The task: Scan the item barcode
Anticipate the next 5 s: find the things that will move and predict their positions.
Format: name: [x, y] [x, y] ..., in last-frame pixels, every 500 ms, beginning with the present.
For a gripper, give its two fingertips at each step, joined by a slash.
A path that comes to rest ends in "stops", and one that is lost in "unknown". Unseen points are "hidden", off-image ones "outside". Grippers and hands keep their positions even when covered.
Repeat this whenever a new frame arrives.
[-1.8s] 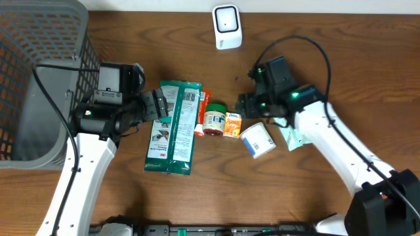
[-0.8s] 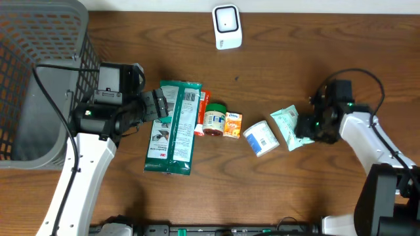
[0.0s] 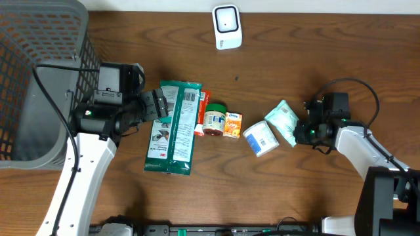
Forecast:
mint green wipes packet: [284, 123] [286, 122] [287, 122] [287, 122] [287, 122] [285, 121] [281, 120] [282, 119] [286, 115] [287, 111] [287, 111]
robot's right gripper: [297, 134]/[299, 134] [306, 120]/[306, 120] [298, 112]/[328, 113] [291, 120]/[315, 131] [291, 118]/[311, 129] [290, 119]/[304, 135] [289, 121]/[297, 138] [289, 121]/[293, 138] [304, 110]/[311, 125] [294, 107]/[307, 132] [291, 105]/[305, 126]

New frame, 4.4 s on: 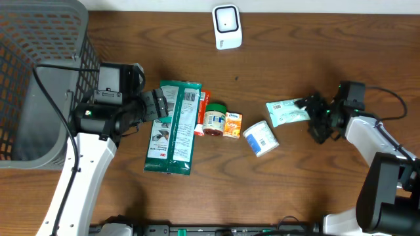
mint green wipes packet: [287, 111] [287, 111] [288, 111] [296, 107] [291, 103] [284, 100] [281, 98] [267, 99] [252, 98] [247, 97] [247, 96]
robot's left gripper: [137, 107]/[165, 101] [137, 107]/[165, 101] [137, 107]/[165, 101] [137, 107]/[165, 101] [137, 107]/[165, 101] [138, 102]/[166, 96] [194, 98]/[208, 102] [232, 107]/[242, 123] [231, 106]/[244, 121] [244, 118]/[248, 124] [243, 110]/[251, 121]
robot's right gripper: [296, 104]/[308, 129] [290, 104]/[305, 127] [293, 101]/[306, 121] [310, 111]/[310, 111] [305, 92]/[305, 92] [296, 94]/[296, 94] [294, 93]/[294, 93] [280, 85]/[280, 85] [259, 88]/[259, 88] [254, 86]/[254, 86] [254, 85]/[254, 85]

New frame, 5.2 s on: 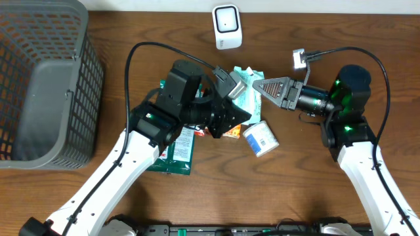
mint green wipes packet: [247, 96] [244, 95] [244, 97] [244, 98] [244, 98] [243, 97] [241, 97] [249, 89] [257, 80] [281, 88] hidden
robot's left gripper: [247, 112]/[250, 116] [248, 114]/[249, 115] [244, 119]/[245, 120] [244, 120]/[245, 121] [244, 119]/[244, 120] [244, 117]/[244, 118] [244, 117]/[244, 119] [236, 104]/[243, 117] [191, 75]/[204, 84] [164, 77]/[182, 79] [117, 74]/[142, 67]
robot's right gripper: [254, 84]/[254, 84] [258, 89]/[261, 85] [258, 105]/[257, 94] [252, 103]/[250, 93] [247, 98]/[246, 92] [245, 96]/[245, 90] [241, 97]/[241, 94] [242, 94]/[242, 93] [255, 79]/[255, 79] [280, 89]/[280, 89] [306, 53]/[306, 53]

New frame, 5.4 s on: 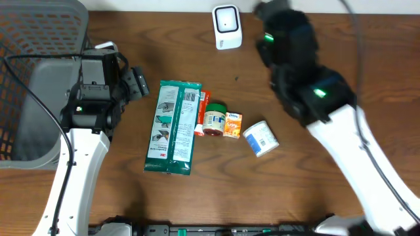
mint green wipes packet: hidden hidden [227, 10] [227, 15] [222, 18] [218, 22] [217, 22] [217, 12] hidden [354, 60] [356, 107]
robot's right gripper: [280, 16]/[280, 16] outside outside [224, 10]/[224, 10] [215, 12]/[216, 12] [216, 21]/[216, 21] [216, 24]/[216, 23] [219, 14]/[219, 14] [251, 4]/[252, 3] [353, 55]/[353, 55] [355, 102]/[356, 102]

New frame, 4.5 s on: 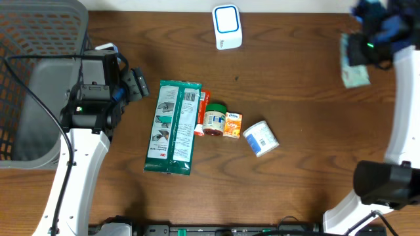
mint green wipes packet: [354, 60] [356, 107] [355, 115] stops
robot's right gripper: [353, 55]/[353, 55] [355, 102]/[356, 102] [341, 109]/[371, 111] [341, 83]/[371, 86] [276, 106]/[305, 100] [236, 122]/[265, 108] [238, 134]/[265, 120] [243, 135]/[269, 121] [248, 138]/[272, 125] [249, 142]/[272, 130] [250, 135]/[270, 124]

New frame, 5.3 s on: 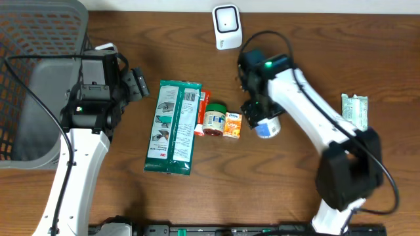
white tub with blue label: [266, 124] [265, 118] [265, 120] [266, 121] [266, 121] [264, 121] [265, 122] [270, 114] [268, 75] hidden hidden
robot's right gripper: [254, 123]/[276, 113] [256, 116]/[279, 108] [254, 121]/[284, 112] [253, 105]/[285, 95] [250, 117]/[279, 108] [250, 122]/[276, 113] [254, 122]/[277, 114] [262, 112]/[287, 105] [257, 75]/[284, 70] [237, 32]/[265, 28] outside

